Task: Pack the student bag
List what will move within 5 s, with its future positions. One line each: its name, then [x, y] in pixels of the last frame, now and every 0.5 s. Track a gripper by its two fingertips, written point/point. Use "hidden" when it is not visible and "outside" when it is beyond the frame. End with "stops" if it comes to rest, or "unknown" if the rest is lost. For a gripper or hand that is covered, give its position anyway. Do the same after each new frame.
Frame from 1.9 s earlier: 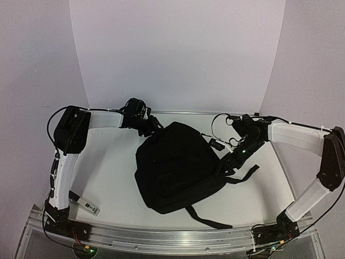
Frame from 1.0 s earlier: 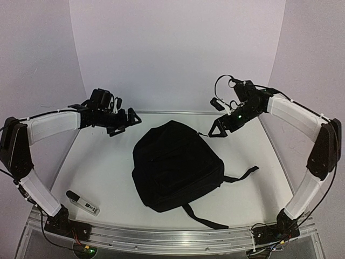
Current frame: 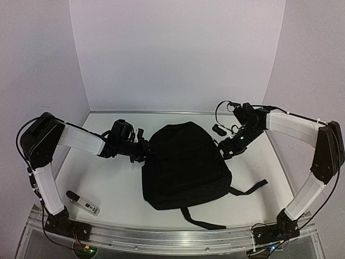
black backpack: [184, 168] [185, 168] [185, 168] [185, 168] [185, 168] [183, 168] [180, 167] [179, 166] [185, 163] [188, 162] [189, 163]
left gripper: [151, 156]/[153, 154] [151, 156]/[153, 154] [151, 156]/[153, 154] [151, 156]/[154, 154] [151, 156]/[153, 154] [149, 154]/[151, 151] [147, 151]/[149, 149] [145, 150]/[148, 148] [149, 156]/[151, 154] [133, 166]/[141, 162] [105, 176]/[121, 171]
right gripper: [217, 149]/[223, 159] [194, 155]/[200, 163] [170, 162]/[178, 166] [154, 165]/[161, 167] [157, 160]/[159, 163] [168, 155]/[170, 157] [179, 150]/[181, 152] [196, 144]/[198, 146] [201, 134]/[203, 136] [197, 131]/[200, 133] [193, 133]/[197, 135]

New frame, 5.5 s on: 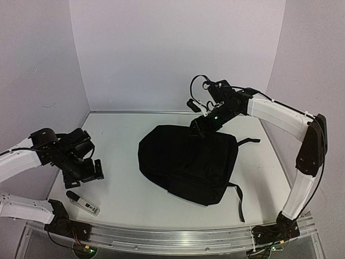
grey and black stapler: [83, 203] [83, 203] [83, 203] [85, 199] [91, 184] [96, 171] [96, 171] [96, 171] [98, 173] [101, 176] [104, 178]
left gripper: [79, 186]/[103, 178] [79, 195]/[99, 185] [78, 203]/[94, 193] [82, 204]/[93, 193] [98, 185]/[100, 175] [111, 168]/[107, 159] [103, 158]/[128, 147] [84, 166]/[108, 161] [85, 171]/[106, 168] [92, 176]/[107, 173] [99, 180]/[109, 178]
right gripper: [190, 134]/[195, 137] [190, 134]/[195, 136] [190, 133]/[196, 136] [190, 132]/[197, 135] [192, 132]/[200, 135] [194, 131]/[202, 136] [195, 134]/[203, 138] [196, 137]/[205, 141] stops

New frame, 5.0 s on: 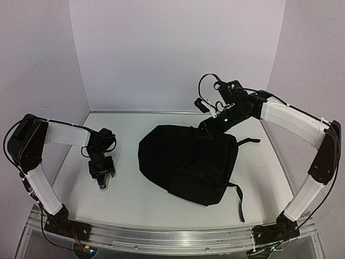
black backpack: [189, 163] [189, 163] [189, 163] [189, 163] [189, 163] [189, 163] [193, 164] [201, 161] [203, 159] [188, 165] [176, 169]
grey and black stapler: [103, 179] [111, 177] [117, 159] [120, 149] [123, 145] [125, 144] [125, 143] [126, 143] [126, 142] [126, 141] [125, 139]
left gripper: [99, 181]/[109, 179] [105, 178]/[116, 176] [112, 162]/[121, 158] [116, 154]/[125, 149] [120, 151]/[129, 146] [121, 149]/[130, 145] [121, 149]/[131, 145] [122, 149]/[131, 144] [122, 148]/[132, 144] [122, 147]/[132, 142] [122, 145]/[131, 140]
right gripper: [196, 136]/[205, 140] [196, 136]/[205, 140] [194, 138]/[203, 142] [193, 141]/[201, 145] [194, 145]/[199, 149] [187, 151]/[191, 156] [197, 160]/[201, 163] [204, 153]/[207, 155] [199, 143]/[202, 145] [184, 143]/[186, 146] [170, 144]/[173, 146]

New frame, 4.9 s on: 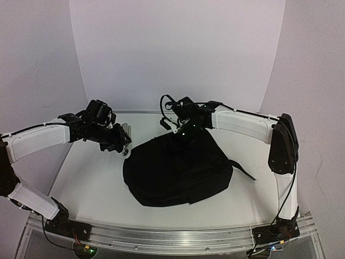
black backpack: [178, 170] [169, 166] [169, 166] [169, 166] [169, 166] [169, 166] [170, 164] [170, 163] [171, 162] stops
grey and black stapler: [126, 140] [123, 137] [123, 137] [123, 138] [123, 138] [125, 138] [136, 134] [154, 141] [168, 149] [171, 146] [175, 143]
left gripper: [122, 146]/[132, 141] [120, 142]/[129, 137] [120, 143]/[129, 138] [120, 144]/[129, 139] [120, 144]/[129, 139] [122, 143]/[131, 138] [132, 139]/[141, 134] [151, 146]/[159, 140] [165, 153]/[173, 149] [169, 149]/[177, 145] [173, 146]/[180, 141]
right gripper: [172, 144]/[175, 146] [163, 143]/[168, 147] [167, 147]/[172, 152] [170, 152]/[175, 157] [170, 159]/[174, 163] [172, 153]/[175, 155] [177, 141]/[180, 143] [179, 137]/[181, 139] [181, 135]/[183, 138] [182, 137]/[185, 139] [184, 138]/[187, 140]

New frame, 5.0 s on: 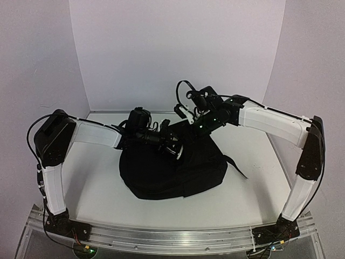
grey and black stapler: [175, 143] [176, 140] [176, 144] [177, 144] [179, 146] [182, 148] hidden hidden hidden hidden hidden
left gripper: [173, 146]/[180, 141] [172, 145]/[180, 136] [163, 147]/[177, 133] [159, 148]/[172, 141] [166, 149]/[174, 144] [172, 150]/[177, 147] [175, 151]/[178, 148] [177, 151]/[180, 148] [179, 153]/[181, 150] [178, 152]/[181, 150] [180, 151]/[183, 148]

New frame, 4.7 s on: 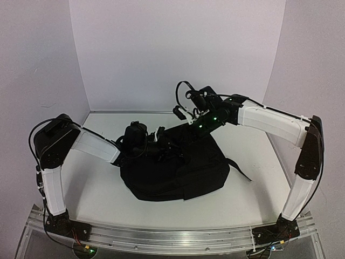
left gripper: [178, 152]/[181, 149] [181, 150]/[184, 147] [184, 149]/[186, 145] [185, 149]/[187, 146] [181, 155]/[184, 152] [165, 160]/[170, 156] [145, 158]/[153, 153] [147, 154]/[157, 150] [163, 154]/[174, 152] [175, 157]/[184, 155] [182, 161]/[190, 159]
right gripper: [185, 138]/[188, 140] [185, 136]/[188, 138] [185, 135]/[188, 137] [185, 135]/[188, 137] [185, 135]/[188, 137] [185, 144]/[192, 148] [189, 146]/[198, 150] [195, 146]/[205, 149] [205, 146]/[215, 149] [210, 148]/[219, 150] [211, 151]/[218, 153]

